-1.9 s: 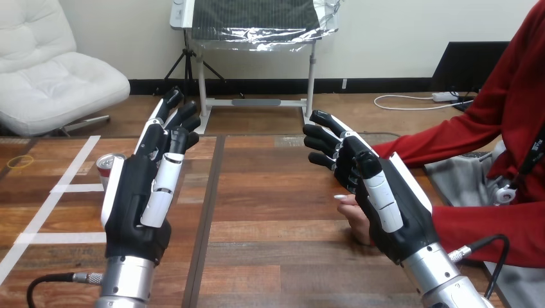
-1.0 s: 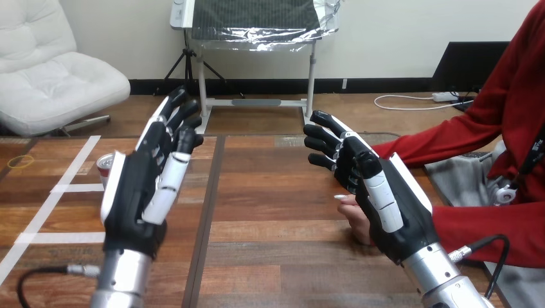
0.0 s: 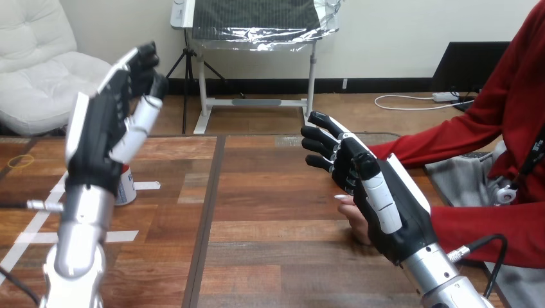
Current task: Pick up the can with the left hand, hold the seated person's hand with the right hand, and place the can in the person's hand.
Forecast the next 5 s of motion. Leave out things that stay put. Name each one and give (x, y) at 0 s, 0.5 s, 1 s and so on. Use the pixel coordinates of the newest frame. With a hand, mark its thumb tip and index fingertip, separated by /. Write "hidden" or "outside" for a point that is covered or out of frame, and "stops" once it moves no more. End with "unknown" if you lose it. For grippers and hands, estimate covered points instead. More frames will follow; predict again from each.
left robot hand: (161, 77)/(153, 44) (158, 64)/(149, 36) (160, 69)/(141, 42) (162, 85)/(134, 59) (156, 103)/(123, 75) (148, 121)/(111, 91) (141, 137)/(97, 107) (140, 143)/(92, 112) (141, 146)/(94, 115) (142, 149)/(95, 117) (146, 153)/(100, 120)

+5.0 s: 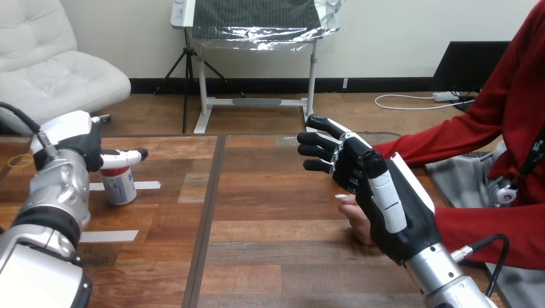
red and white drink can: (117, 180) (117, 180) (117, 180) (117, 180) (114, 180) (106, 182) (104, 190) (103, 189) (105, 187) (109, 185) (111, 183)
left robot hand: (146, 153)/(100, 120) (156, 157)/(112, 125) (162, 163)/(122, 134) (168, 169)/(131, 146) (169, 176)/(131, 156) (163, 178)/(123, 159) (158, 170)/(116, 155) (158, 170)/(116, 155) (159, 166)/(118, 153) (162, 163)/(122, 151) (163, 161)/(125, 150)

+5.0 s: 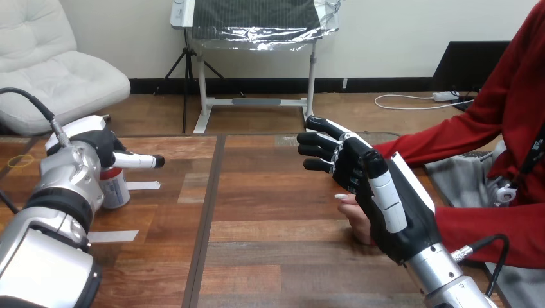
left robot hand: (163, 161)/(125, 150) (168, 155)/(130, 145) (173, 146)/(137, 136) (182, 132)/(146, 117) (191, 123)/(157, 107) (195, 124)/(161, 107) (189, 128)/(154, 106) (181, 122)/(146, 89) (174, 125)/(134, 84) (158, 130)/(109, 100) (153, 134)/(101, 108)

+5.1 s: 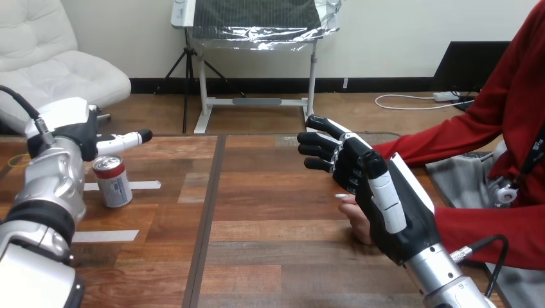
red and white drink can: (112, 182) (112, 182) (112, 182) (112, 182) (113, 183) (114, 184) (116, 186) (120, 192) (121, 192) (121, 190) (122, 187)
left robot hand: (152, 134)/(100, 110) (156, 135)/(102, 111) (159, 145)/(106, 123) (160, 146)/(108, 131) (161, 145)/(111, 138) (162, 146)/(113, 142) (162, 147)/(115, 146) (164, 145)/(116, 146) (166, 147)/(118, 146) stops

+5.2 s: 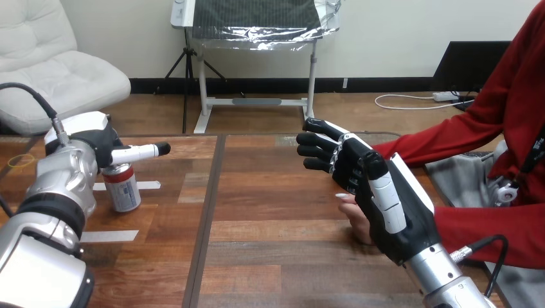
left robot hand: (169, 148)/(123, 146) (178, 138)/(137, 134) (187, 113)/(151, 109) (190, 88)/(154, 81) (184, 78)/(148, 61) (179, 68)/(142, 41) (167, 71)/(129, 34) (155, 98)/(109, 58) (156, 120)/(105, 84) (159, 130)/(108, 99) (160, 135)/(109, 107)

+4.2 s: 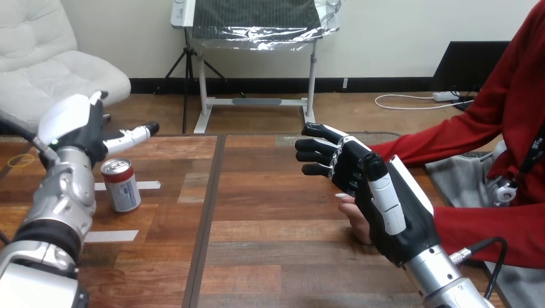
left robot hand: (158, 127)/(107, 94) (159, 132)/(109, 102) (160, 137)/(110, 110) (161, 142)/(111, 117) (161, 146)/(111, 120) (161, 148)/(113, 123) (160, 149)/(114, 127) (161, 152)/(115, 133) (163, 157)/(119, 141) (164, 161)/(121, 146) (164, 165)/(122, 152)

